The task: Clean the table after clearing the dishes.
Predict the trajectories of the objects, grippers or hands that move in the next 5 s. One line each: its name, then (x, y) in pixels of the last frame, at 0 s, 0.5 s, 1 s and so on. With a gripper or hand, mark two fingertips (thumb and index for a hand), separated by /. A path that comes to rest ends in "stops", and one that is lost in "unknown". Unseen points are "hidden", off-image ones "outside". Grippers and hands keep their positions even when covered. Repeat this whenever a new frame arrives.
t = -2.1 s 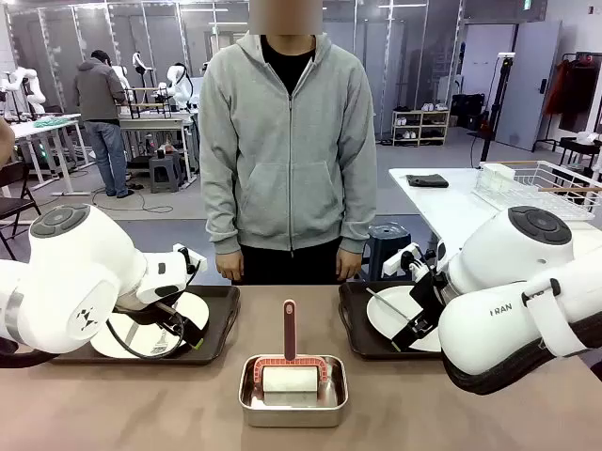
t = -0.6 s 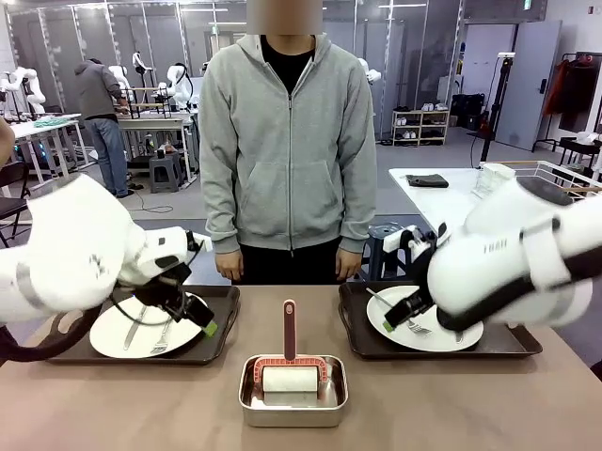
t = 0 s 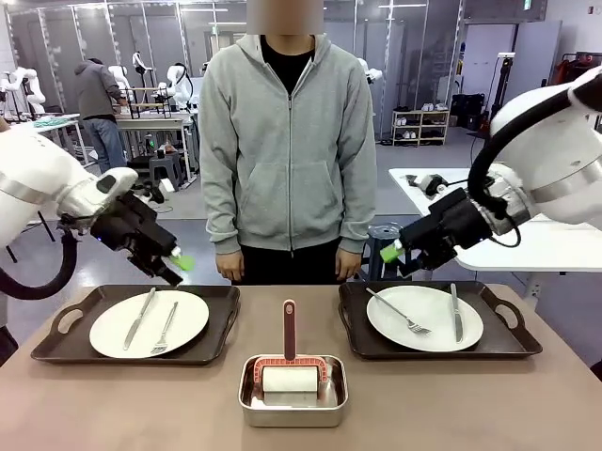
dark brown tray: (435, 320) (435, 320) (435, 320) (435, 320) (435, 320) (435, 320) (435, 320) (435, 320) (435, 320) (431, 316) (416, 301)
white plate: (424, 319) (424, 319) (424, 319) (424, 319) (424, 319) (424, 319) (424, 319) (424, 319) (424, 319) (422, 314) (411, 298)
silver fork: (400, 313) (400, 313) (400, 313) (400, 313) (400, 313) (400, 313) (400, 313) (400, 313) (400, 313) (398, 310) (389, 297)
silver table knife: (456, 313) (456, 313) (456, 313) (456, 313) (456, 313) (456, 313) (456, 313) (456, 313) (456, 313) (451, 309) (433, 291)
hand on the left: (242, 273)/(237, 280) (242, 274)/(237, 281) (241, 275)/(236, 281) (241, 275)/(236, 282) (242, 275)/(237, 282) (240, 276)/(235, 282) (258, 278)/(253, 286) (293, 282)/(286, 290) (327, 286)/(320, 295) (339, 289)/(333, 300) (332, 286)/(331, 299)
hand on the right: (337, 272)/(340, 280) (337, 273)/(340, 281) (336, 274)/(339, 281) (335, 274)/(338, 281) (335, 273)/(338, 280) (334, 272)/(336, 279) (361, 272)/(366, 280) (408, 272)/(418, 281) (456, 272)/(469, 282) (466, 277)/(480, 281) (435, 261)/(447, 264)
robot's left gripper: (189, 270)/(179, 283) (144, 238)/(154, 266) (143, 241)/(153, 270) (123, 236)/(135, 267) outside/(19, 267) outside outside stops
robot's right gripper: (402, 274)/(385, 259) (427, 279)/(425, 243) (428, 280)/(427, 243) (449, 276)/(450, 237) (556, 266)/(567, 223) (590, 268)/outside stops

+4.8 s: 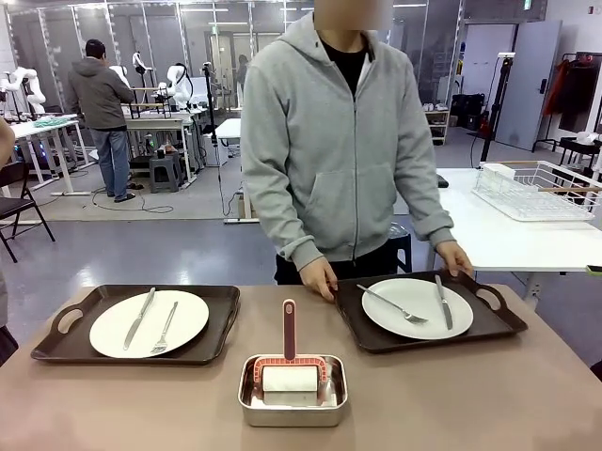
dark brown tray: (424, 310) (404, 287) (428, 236) (446, 209) (452, 206) (459, 203) stops
white plate: (418, 308) (401, 284) (427, 233) (448, 207) (452, 204) (456, 202) stops
silver fork: (394, 305) (382, 286) (409, 236) (439, 213) (446, 209) (452, 206) (453, 205) (453, 205) (453, 205) (454, 202) hidden
silver table knife: (444, 303) (418, 274) (422, 229) (439, 204) (444, 202) (450, 200) (451, 199) (451, 199) (451, 199) (449, 198) hidden
hand on the left: (336, 288)/(332, 301) (325, 284)/(328, 296) (382, 246)/(374, 253) (436, 224)/(428, 229) (435, 221)/(427, 228) (433, 218)/(425, 226) (451, 204)/(445, 210) (457, 199)/(459, 202) (450, 201)/(457, 205) (447, 200)/(453, 205) outside
hand on the right: (453, 272)/(468, 275) (406, 246)/(417, 247) (401, 210)/(406, 210) (408, 188)/(413, 187) outside outside outside outside outside outside outside
robot's right gripper: (588, 267)/(600, 223) (588, 267)/(600, 223) (562, 256)/(571, 213) (490, 241)/(484, 204) (403, 258)/(386, 245) (356, 287)/(348, 297) (354, 290)/(347, 303) (350, 289)/(345, 303) (316, 294)/(315, 314) (301, 308)/(301, 325) (294, 316)/(295, 330)

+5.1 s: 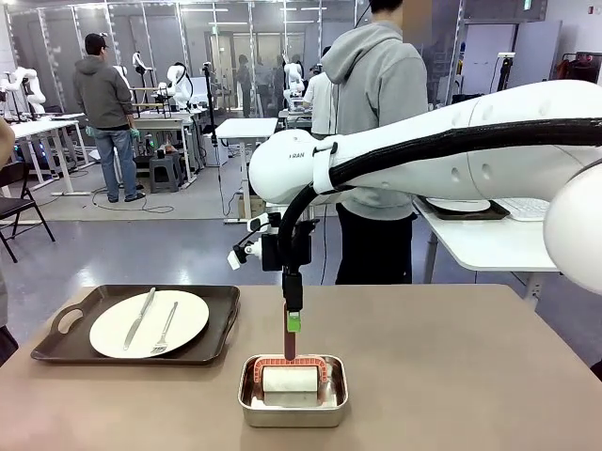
pink lint roller: (290, 363) (290, 363) (290, 363) (290, 363) (290, 359) (298, 319) (301, 302) (315, 302) (349, 296) (368, 297) (371, 301)
silver table knife: hidden hidden hidden hidden hidden hidden (437, 152) (456, 146) (497, 158) hidden hidden
robot's right gripper: (293, 317)/(293, 332) (292, 320)/(290, 336) (292, 329)/(291, 340) (291, 335)/(291, 336) (291, 334)/(291, 334) (300, 286)/(299, 290) (304, 272)/(303, 276) (303, 266)/(301, 270) (354, 259)/(347, 260) (391, 281)/(382, 279) (394, 282)/(386, 279)

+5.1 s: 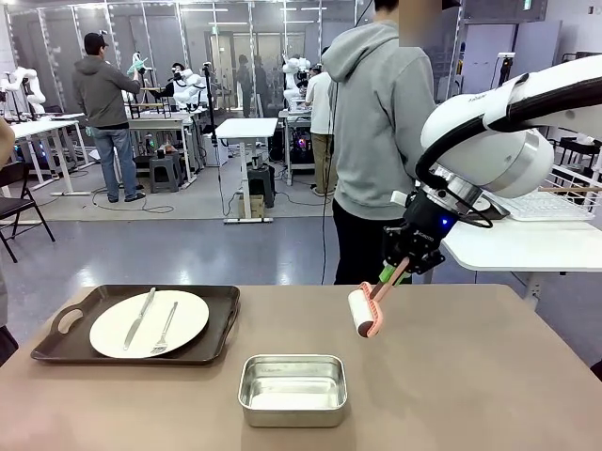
pink lint roller: (371, 302) (370, 313) (367, 329) (372, 330) (400, 332) (446, 334) (491, 336) (526, 338) (546, 327) (555, 319) (555, 319)
white plate: (457, 201) hidden hidden hidden (457, 201) (457, 201) (457, 201) (457, 201) (457, 201) (452, 191) (443, 174)
silver fork: hidden hidden hidden hidden (440, 163) hidden (487, 157) (503, 165) (505, 171) stops
dark grey cloth: hidden hidden (440, 155) (439, 148) (439, 155) (433, 144) hidden hidden hidden hidden (454, 157)
hand on the left: outside outside outside outside outside outside (499, 138)/(495, 148) (508, 154)/(504, 164) (483, 185)/(479, 196) (468, 187)/(466, 198) (468, 165)/(470, 172)
robot's right gripper: (393, 283)/(385, 280) (393, 297)/(385, 292) (389, 315)/(382, 310) (394, 319)/(387, 314) (423, 322)/(417, 317) (472, 322)/(465, 317) (517, 319)/(508, 316) (548, 317)/(538, 316) (561, 310)/(550, 310) (569, 289)/(557, 290) (568, 294)/(556, 294)

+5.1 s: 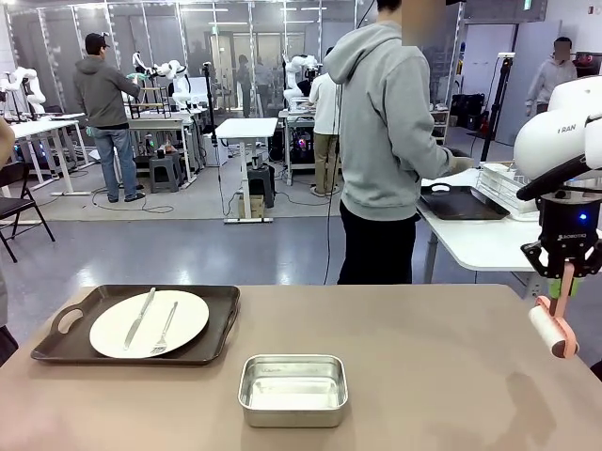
pink lint roller: (555, 319) (555, 319) (555, 318) (516, 288) (412, 267) (349, 291) (299, 326) (287, 336) (285, 346) (284, 354) (288, 360)
white plate: (441, 170) (445, 170) (449, 165) (439, 164) hidden hidden (562, 171) (559, 175) (562, 179) stops
dark grey cloth: (454, 157) (447, 155) (444, 152) (446, 153) hidden hidden hidden hidden hidden (432, 186) hidden
hand on the left: (468, 161)/(471, 166) (471, 163)/(476, 169) (472, 158)/(477, 165) (462, 156)/(466, 163) outside outside outside outside outside (481, 186)/(475, 197) (405, 214)/(406, 226)
robot's right gripper: (568, 294)/(556, 294) (568, 294)/(556, 294) (568, 294)/(556, 294) (532, 263)/(522, 265) (421, 243)/(414, 248) (303, 271)/(300, 277) (289, 304)/(288, 311) (289, 304)/(288, 312) (289, 312)/(287, 319) (285, 330)/(283, 337) (292, 335)/(290, 342)

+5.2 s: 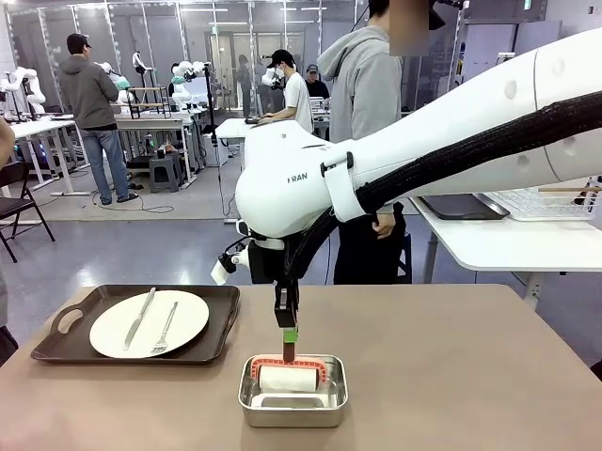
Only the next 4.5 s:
hand on the left: (374, 225)/(379, 238) (372, 228)/(373, 239) (370, 230)/(367, 240) (342, 238)/(336, 249) (272, 262)/(268, 272) (277, 270)/(273, 278) (285, 276)/(281, 284) (244, 277)/(239, 287) (214, 278)/(208, 288) (241, 279)/(236, 288)
hand on the right: outside outside outside (388, 215)/(389, 222) (380, 239)/(383, 249) (380, 265)/(383, 273) (376, 280)/(381, 287) (349, 282)/(355, 290) (329, 281)/(335, 289) (350, 281)/(355, 288)
robot's right gripper: (292, 335)/(291, 341) (298, 337)/(297, 343) (299, 336)/(298, 342) (299, 332)/(299, 342) (305, 315)/(304, 337) (305, 291)/(303, 318) (307, 281)/(304, 309) (306, 282)/(304, 310) (306, 282)/(303, 310) (306, 277)/(300, 302)

